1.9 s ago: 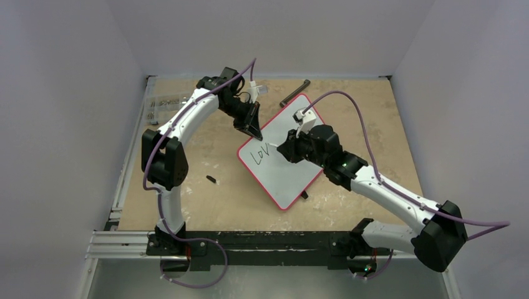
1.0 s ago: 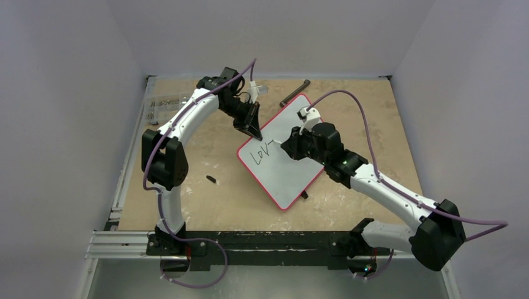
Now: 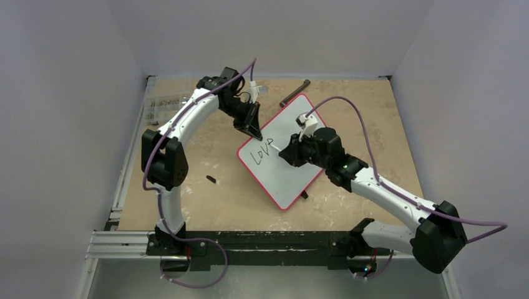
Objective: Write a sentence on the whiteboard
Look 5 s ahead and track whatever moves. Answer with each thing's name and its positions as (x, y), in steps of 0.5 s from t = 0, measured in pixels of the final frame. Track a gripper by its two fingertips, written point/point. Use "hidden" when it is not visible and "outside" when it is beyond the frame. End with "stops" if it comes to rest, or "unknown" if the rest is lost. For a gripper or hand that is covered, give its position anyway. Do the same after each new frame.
white marker pen: (281, 152) (284, 150) (286, 146) (290, 141) (293, 141) (297, 140) (296, 137) (293, 137) (291, 141) (292, 145) (293, 138)
robot's right gripper: (280, 153)/(281, 153) (284, 156)/(285, 156) (286, 147)/(287, 147) (291, 143)/(291, 143) (292, 143)/(293, 142) (297, 143)/(298, 142) (293, 141)/(294, 140) (293, 138)/(294, 137) (289, 140)/(289, 140) (292, 147)/(292, 146) (293, 140)/(293, 140)

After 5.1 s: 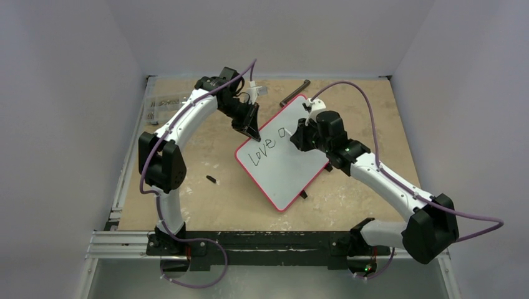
white marker pen: (293, 137) (293, 137) (294, 134) (294, 131) (291, 128) (293, 133) (295, 140) (296, 133) (294, 122) (293, 123) (296, 132)
robot's right gripper: (292, 138)/(293, 138) (292, 139)/(293, 139) (295, 144)/(296, 144) (294, 131)/(295, 131) (290, 128)/(291, 128) (293, 137)/(293, 137) (295, 143)/(296, 143) (296, 135)/(297, 135) (293, 123)/(294, 123) (293, 124)/(294, 124) (295, 136)/(295, 136)

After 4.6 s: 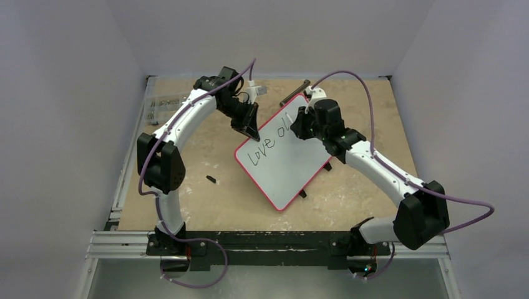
white marker pen: (293, 124) (297, 136) (299, 139) (300, 135) (306, 128) (307, 128) (303, 131) (302, 132) (296, 133) (286, 135) (273, 143)
robot's left gripper: (258, 139)/(258, 139) (258, 139)/(258, 139) (258, 139)/(258, 139) (258, 139)/(258, 139) (257, 139)/(257, 139) (252, 139)/(255, 139) (251, 138)/(255, 139) (249, 135)/(258, 137) (243, 126)/(256, 131) (229, 117)/(241, 133) (250, 135)/(252, 156)
robot's right gripper: (292, 126)/(293, 126) (296, 139)/(296, 139) (297, 144)/(298, 144) (298, 137)/(299, 137) (305, 131)/(306, 131) (307, 133)/(308, 133) (302, 137)/(303, 137) (301, 137)/(302, 137) (299, 137)/(300, 137) (289, 136)/(290, 135) (268, 153)/(269, 152)

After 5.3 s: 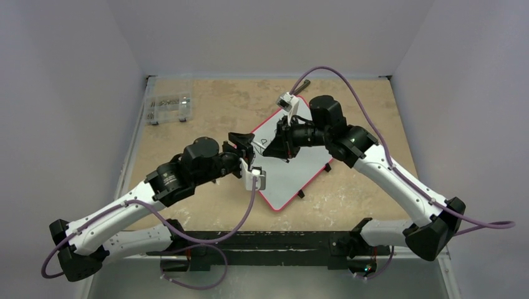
white marker pen: (264, 149) (264, 154) (264, 149) (264, 145) (264, 142) (264, 142) (266, 142) (273, 138) (282, 143) (285, 149) (286, 152)
robot's left gripper: (254, 137)/(254, 152) (257, 148)/(257, 149) (253, 150)/(253, 150) (251, 145)/(251, 145) (253, 142)/(253, 142) (253, 141)/(253, 141) (249, 135)/(254, 148) (229, 127)/(242, 150) (226, 117)/(241, 130) (227, 119)/(238, 124) (235, 130)/(242, 131)
robot's right gripper: (264, 153)/(264, 152) (262, 155)/(263, 155) (261, 148)/(267, 140) (259, 143)/(264, 137) (259, 141)/(261, 139) (260, 140)/(260, 139) (261, 144)/(261, 143) (273, 136)/(274, 136) (283, 142)/(283, 141) (285, 148)/(286, 148) (287, 151)/(288, 151)

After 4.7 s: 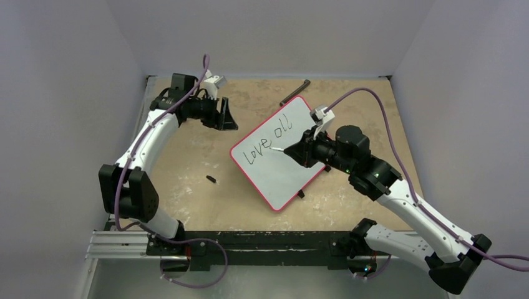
white marker pen: (285, 150) (286, 153) (286, 153) (286, 153) (286, 155) (283, 163) (279, 169) (276, 173) stops
robot's left gripper: (228, 124)/(238, 127) (238, 132)/(244, 132) (248, 139)/(252, 139) (250, 141)/(252, 141) stops
robot's right gripper: (286, 149)/(286, 149) (287, 152)/(288, 152) (287, 152)/(288, 152) (287, 152)/(288, 152) (287, 152)/(288, 152) (285, 165)/(285, 164) (281, 174)/(281, 173) (276, 171)/(277, 171) (274, 171)/(274, 171) (273, 172)/(273, 172) (276, 176)/(276, 176)

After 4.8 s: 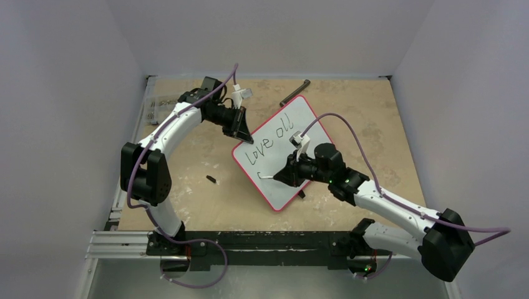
white marker pen: (274, 178) (275, 174) (276, 172) (278, 174) (277, 171) (275, 168) (274, 168) (279, 176) (279, 174) (279, 169) (280, 164)
robot's right gripper: (275, 176)/(275, 176) (277, 175)/(277, 175) (275, 170)/(275, 170) (277, 173)/(278, 172) (279, 172)/(279, 172) (276, 167)/(276, 166) (275, 167)/(276, 166) (280, 174)/(280, 174) (279, 173)/(280, 173) (276, 164)/(277, 163) (279, 161)/(280, 161)

